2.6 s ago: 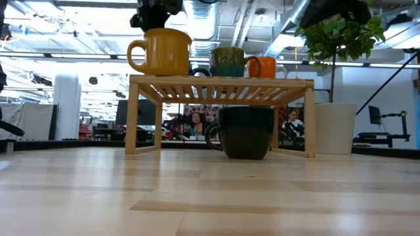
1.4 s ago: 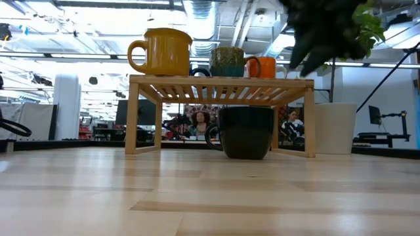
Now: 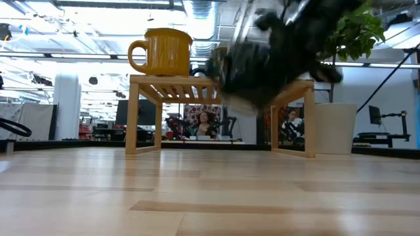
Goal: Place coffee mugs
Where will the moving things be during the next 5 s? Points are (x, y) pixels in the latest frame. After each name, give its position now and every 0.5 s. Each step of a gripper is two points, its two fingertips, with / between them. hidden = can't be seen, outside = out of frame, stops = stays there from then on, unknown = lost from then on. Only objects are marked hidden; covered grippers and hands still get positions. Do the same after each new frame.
black mug: (240, 76) (233, 64) (225, 56) (221, 57) stops
teal mug: hidden hidden hidden hidden hidden hidden hidden hidden (386, 24) (328, 38) (284, 52)
robot's right gripper: (269, 95)/(271, 97) (252, 32)/(254, 33) (245, 60)/(247, 61) (236, 53)/(246, 58) (277, 23)/(287, 31) outside outside outside outside (334, 16)/(336, 17) (295, 50)/(297, 50)

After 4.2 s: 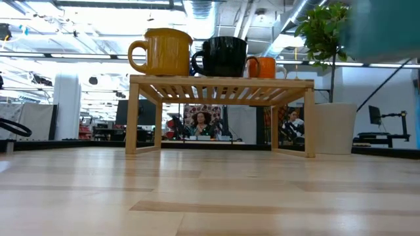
teal mug: (386, 24) (289, 47) (280, 56) (278, 58) stops
robot's left gripper: outside outside outside outside outside outside outside (120, 2)/(120, 2) (109, 14)/(109, 14) (112, 59)/(112, 59) (116, 69)/(116, 69)
robot's right gripper: outside (311, 35)/(313, 36) (293, 54)/(295, 55) (289, 51)/(299, 56) (313, 23)/(321, 30) outside outside outside outside outside (363, 1)/(363, 1)

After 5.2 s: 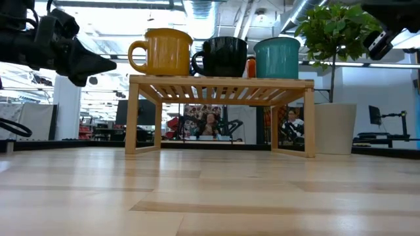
robot's left gripper: (116, 67)/(116, 67) (113, 78)/(113, 78) (113, 78)/(113, 78) (113, 78)/(113, 78) (113, 62)/(113, 62) stops
robot's right gripper: (363, 5)/(362, 6) (359, 20)/(359, 20) (334, 52)/(334, 53) (334, 60)/(333, 62) stops

